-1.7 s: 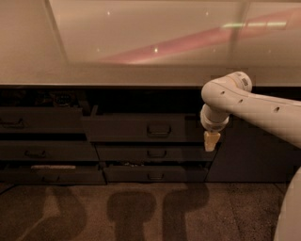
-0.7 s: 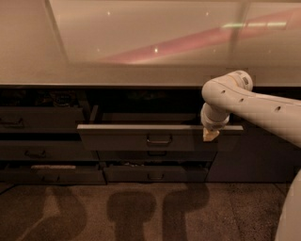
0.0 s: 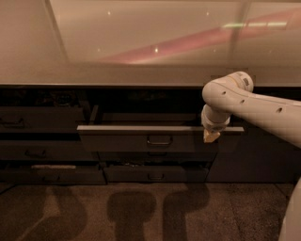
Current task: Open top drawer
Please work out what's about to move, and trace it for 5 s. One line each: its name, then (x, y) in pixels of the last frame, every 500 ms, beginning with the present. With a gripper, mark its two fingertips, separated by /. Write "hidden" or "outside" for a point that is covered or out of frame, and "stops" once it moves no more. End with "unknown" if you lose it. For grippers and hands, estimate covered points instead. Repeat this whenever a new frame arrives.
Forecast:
robot gripper: (207, 142)/(206, 132) (208, 143)/(206, 133) (208, 144)/(206, 134) (208, 145)/(206, 135) (209, 147)/(206, 137) (209, 147)/(206, 137) (209, 148)/(206, 137) (210, 149)/(206, 130) (214, 152)/(204, 106) (214, 144)/(206, 108) (214, 137)/(208, 109)

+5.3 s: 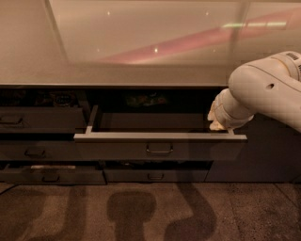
robot gripper: (211, 128)/(209, 118) (211, 127)/(210, 122) (211, 128)/(210, 123) (210, 128)/(209, 124) (208, 130)/(206, 126) (204, 134)/(203, 129) (203, 135)/(201, 130) (203, 135)/(201, 131) (203, 135)/(201, 131) (203, 130)/(201, 126) (203, 128)/(201, 124)

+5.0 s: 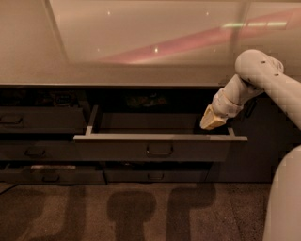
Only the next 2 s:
dark gray drawer: (159, 133) (160, 133) (160, 134) (160, 139) (161, 151)
robot gripper: (203, 128)/(201, 124) (203, 132)/(201, 128) (203, 136)/(201, 132) (204, 144)/(199, 132) (210, 163)/(196, 124)

